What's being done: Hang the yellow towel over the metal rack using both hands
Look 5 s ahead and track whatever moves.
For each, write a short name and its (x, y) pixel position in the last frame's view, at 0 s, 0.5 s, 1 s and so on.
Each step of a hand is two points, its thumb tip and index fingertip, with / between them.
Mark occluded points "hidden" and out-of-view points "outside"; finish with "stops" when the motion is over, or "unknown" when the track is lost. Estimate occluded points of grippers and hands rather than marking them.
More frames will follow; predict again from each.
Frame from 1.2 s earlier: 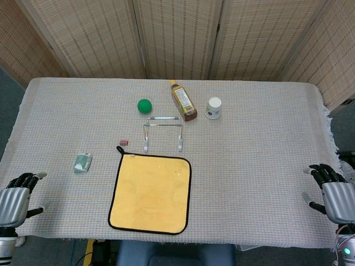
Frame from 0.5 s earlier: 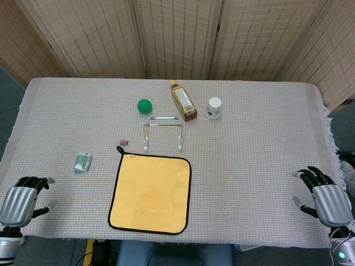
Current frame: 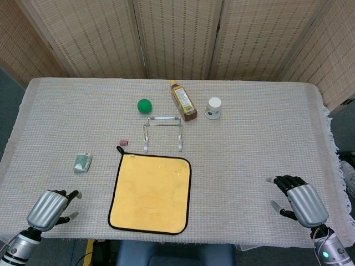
left robot hand: (77, 214)/(80, 196) (95, 227)/(102, 212) (106, 230)/(111, 216) (111, 229)/(116, 215) (114, 226)/(119, 214) (116, 223)/(120, 215) (115, 224)/(118, 216) (115, 224)/(117, 217) stops
right robot hand: (272, 202)/(267, 180) (254, 209)/(246, 187) (256, 208)/(248, 187) (260, 207)/(252, 186) (259, 208)/(251, 187) (256, 210)/(247, 189) (225, 223)/(215, 206) (204, 230)/(194, 217) (189, 234)/(178, 224) (184, 231)/(173, 224) (179, 227)/(172, 223)

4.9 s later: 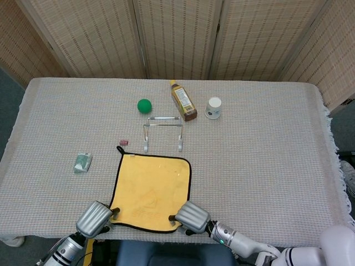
yellow towel with dark backing: (151, 193) (152, 189) (155, 175) (160, 156) (167, 140) (165, 132) (163, 127) (163, 131) (164, 136) stops
left robot hand: (113, 224)/(115, 217) (113, 216)/(116, 208) (120, 189)/(121, 180) (129, 153)/(129, 143) (135, 129)/(135, 120) (134, 113)/(131, 104) (132, 103)/(129, 91) (131, 105)/(130, 77) (116, 116)/(113, 81) (85, 140)/(78, 107) (60, 162)/(49, 129)
right robot hand: (180, 228)/(172, 223) (176, 216)/(171, 212) (182, 188)/(178, 183) (194, 151)/(190, 146) (201, 128)/(197, 122) (198, 116)/(194, 109) (195, 111)/(192, 101) (195, 114)/(189, 90) (208, 127)/(198, 93) (240, 146)/(231, 116) (268, 162)/(261, 134)

